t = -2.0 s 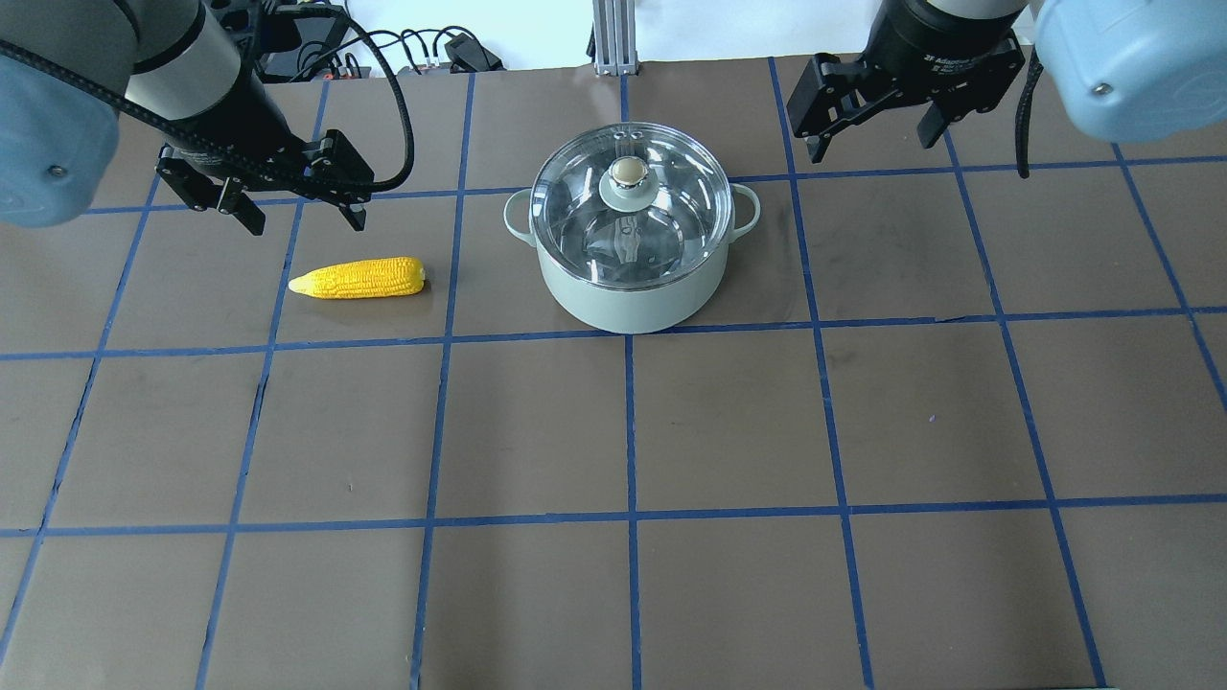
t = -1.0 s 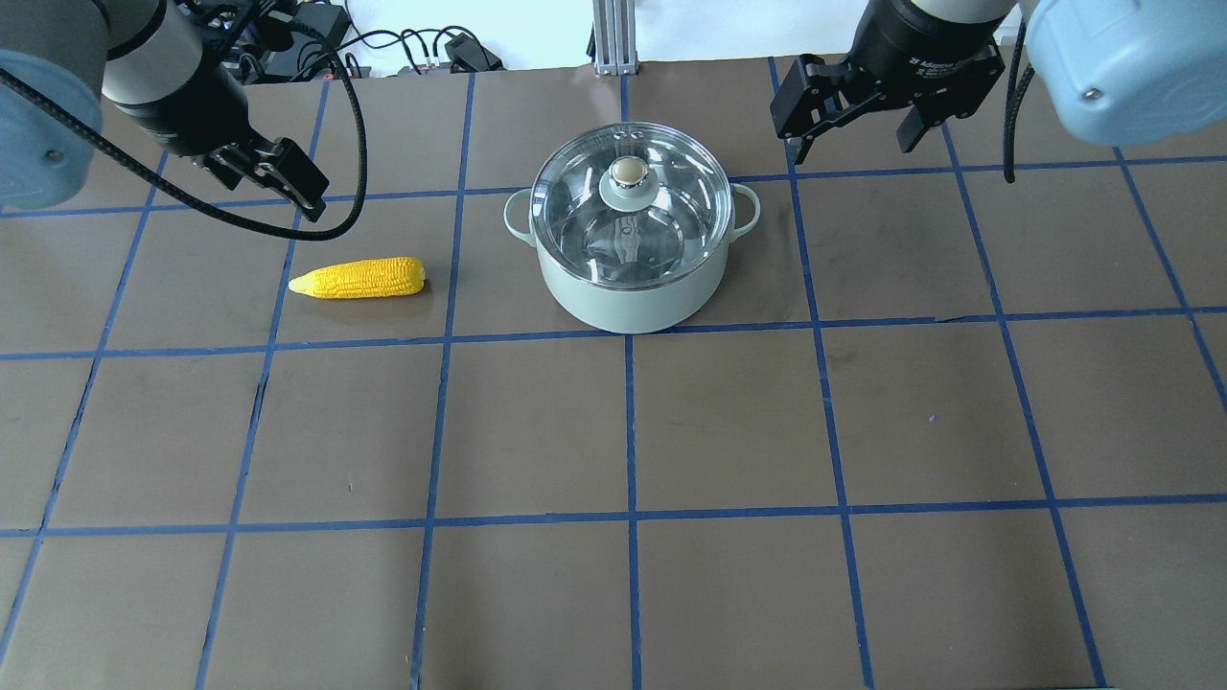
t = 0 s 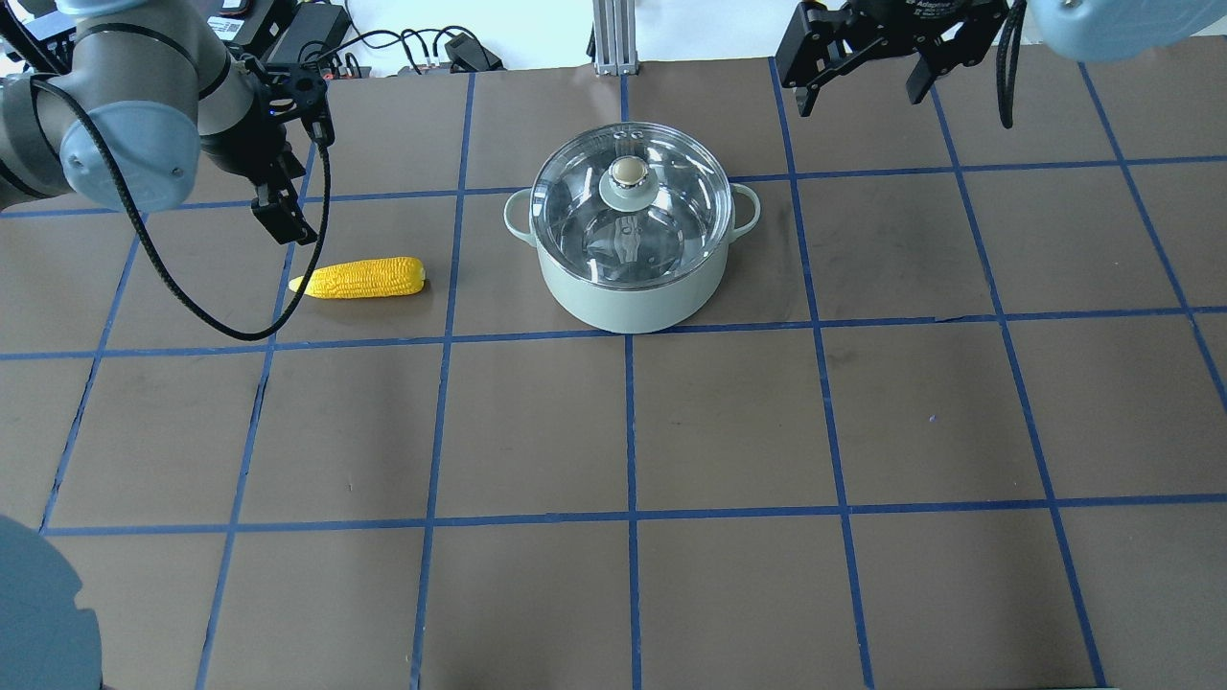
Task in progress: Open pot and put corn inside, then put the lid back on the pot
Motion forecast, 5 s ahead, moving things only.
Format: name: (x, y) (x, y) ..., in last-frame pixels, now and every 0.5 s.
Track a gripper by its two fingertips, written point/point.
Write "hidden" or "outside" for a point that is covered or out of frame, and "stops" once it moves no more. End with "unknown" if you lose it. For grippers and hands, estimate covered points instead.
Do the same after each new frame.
yellow corn cob: (359, 280) (359, 280) (359, 280) (359, 280) (359, 280) (359, 280) (356, 278) (333, 262) (306, 225) (299, 203) (327, 196)
glass pot lid: (631, 203) (631, 203) (631, 203) (631, 203) (631, 203) (631, 203) (631, 203) (631, 203) (631, 203) (634, 197) (663, 184)
robot's left gripper: (295, 176)/(310, 235) (326, 203)/(319, 261) (343, 229)/(332, 283) (356, 250)/(343, 301) (358, 257)/(346, 307) (362, 265)/(350, 314) (361, 266)/(351, 306) (324, 242)/(320, 267) (294, 204)/(292, 224) (299, 194)/(298, 216) (317, 192)/(318, 214)
robot's right gripper: (807, 108)/(908, 96) (806, 107)/(908, 95) (806, 107)/(908, 95) (786, 97)/(885, 88) (653, 106)/(742, 111) (615, 135)/(691, 140) (599, 158)/(672, 161) (603, 171)/(663, 172) (607, 177)/(658, 177) (613, 176)/(653, 176) (626, 144)/(668, 144)

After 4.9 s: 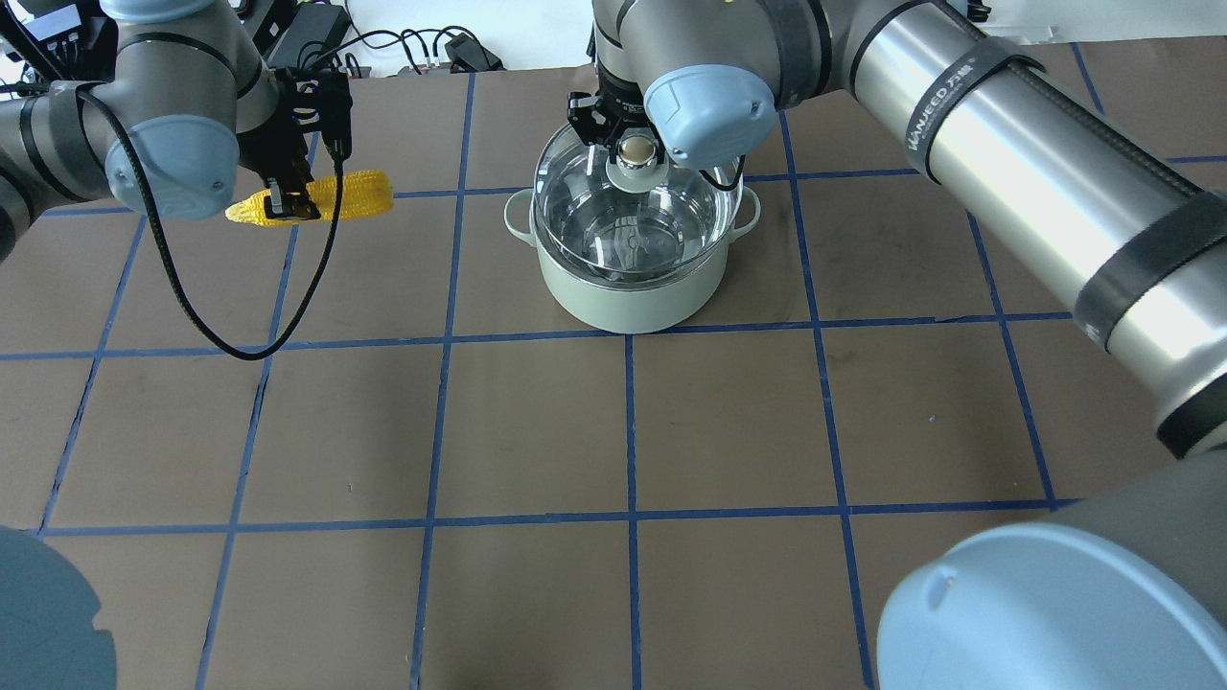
yellow corn cob: (313, 199) (377, 187) (471, 160) (530, 149) (571, 167) (610, 191) (628, 204) (633, 211) stops
glass pot lid: (638, 188) (744, 171) (816, 188) (833, 194) (835, 193) (837, 192) (836, 189) (834, 185) (832, 180) (772, 145) (693, 151)
robot's left gripper: (312, 193)/(313, 214) (366, 185)/(370, 207) (461, 151)/(466, 175) (531, 139)/(535, 164) (595, 166)/(596, 190) (623, 184)/(624, 208) (623, 180)/(625, 215) (610, 143)/(619, 214) (559, 113)/(589, 181) (369, 97)/(428, 146) (303, 134)/(386, 157)
robot's right gripper: (618, 158)/(659, 158) (710, 114)/(760, 112) (789, 146)/(844, 141) (806, 150)/(861, 142) (808, 150)/(863, 141) (810, 148)/(864, 140) (809, 147)/(864, 139) (809, 147)/(864, 139) (807, 141)/(861, 134) (767, 95)/(819, 93) (655, 117)/(701, 117)

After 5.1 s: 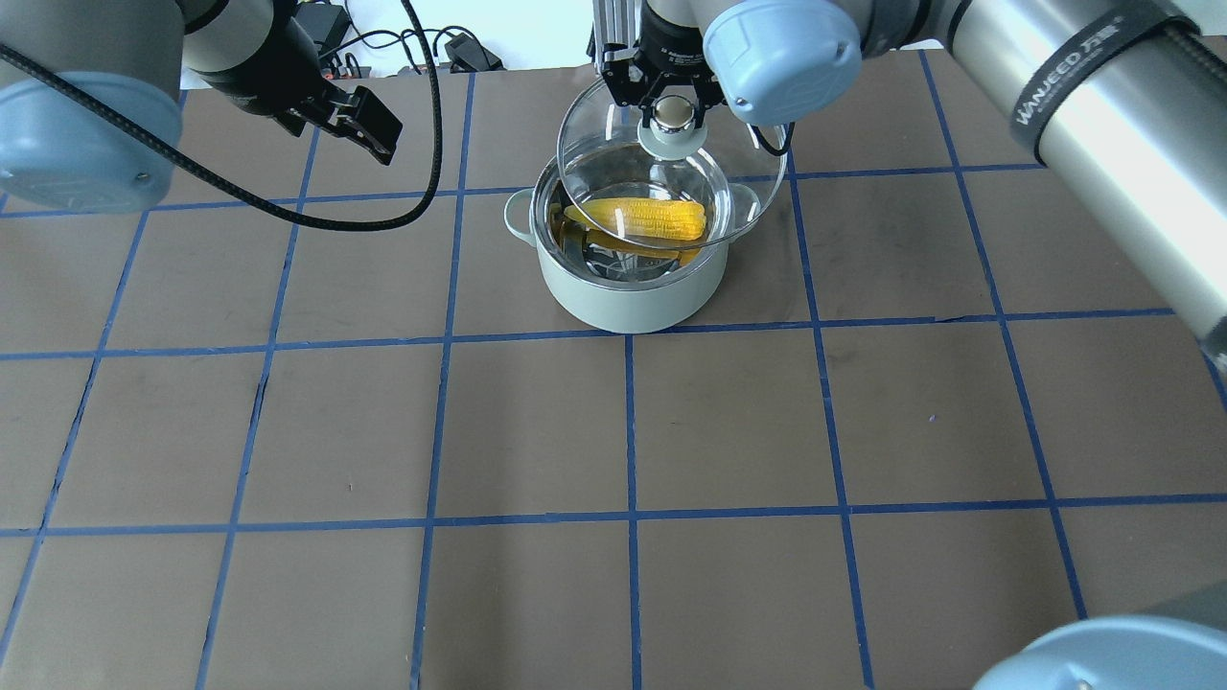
glass pot lid: (673, 157) (653, 177) (635, 196) stops
robot's left gripper: (295, 155)/(383, 166) (287, 193)/(379, 192) (295, 209)/(386, 207) stops
robot's right gripper: (641, 127)/(685, 127) (621, 152)/(662, 153) (619, 165)/(659, 166) stops

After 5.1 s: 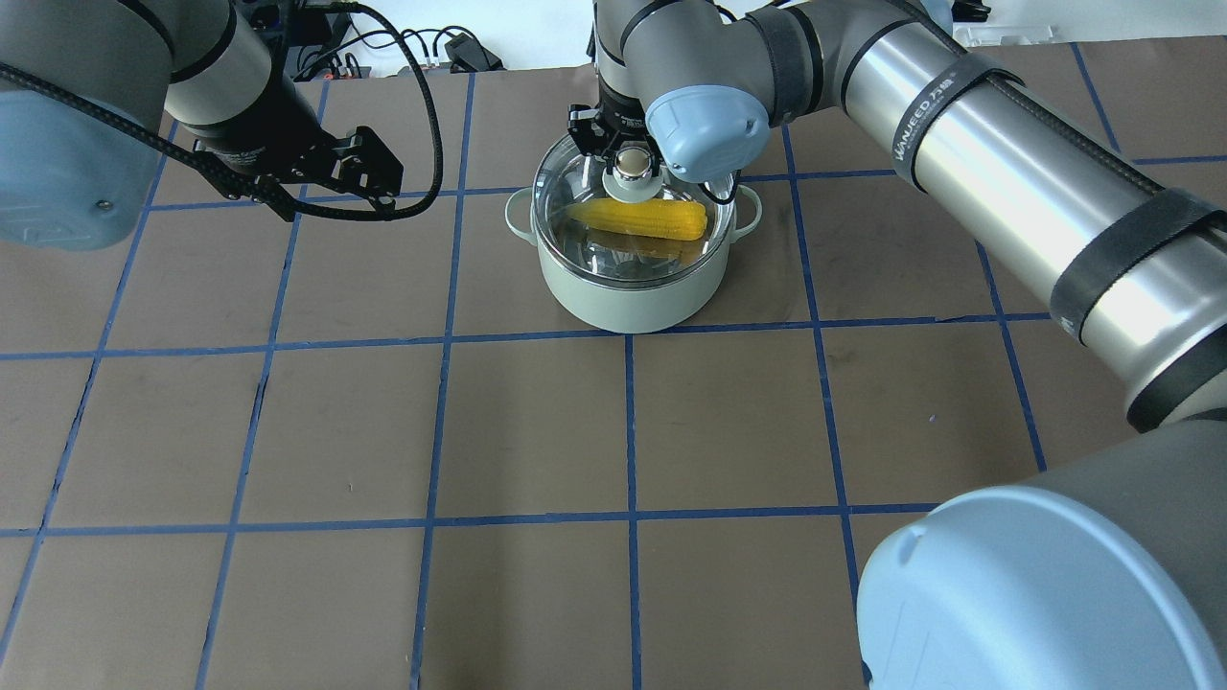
robot's right gripper: (616, 168)/(655, 169) (616, 170)/(655, 171) (618, 175)/(657, 176) (619, 184)/(659, 185) (615, 177)/(655, 178) (615, 177)/(655, 178) (616, 181)/(655, 181) (609, 174)/(667, 175) (657, 148)/(742, 146) (782, 171)/(882, 164) (814, 175)/(917, 166)

